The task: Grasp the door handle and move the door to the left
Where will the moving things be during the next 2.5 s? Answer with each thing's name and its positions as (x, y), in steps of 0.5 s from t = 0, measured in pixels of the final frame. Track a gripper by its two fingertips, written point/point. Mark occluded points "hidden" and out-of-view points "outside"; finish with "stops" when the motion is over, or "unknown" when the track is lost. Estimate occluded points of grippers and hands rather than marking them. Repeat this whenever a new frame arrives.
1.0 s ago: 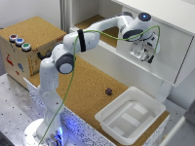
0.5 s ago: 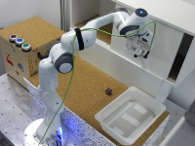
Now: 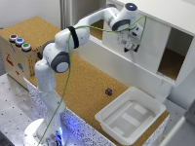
white sliding cabinet door: (133, 36) (122, 30) (116, 27) (107, 23) (102, 20) (97, 18)
gripper: (130, 42)/(126, 41) (118, 36)/(115, 35) (113, 34)/(110, 32) (104, 29)/(101, 28) (95, 24)/(92, 23) (93, 23)/(89, 22)

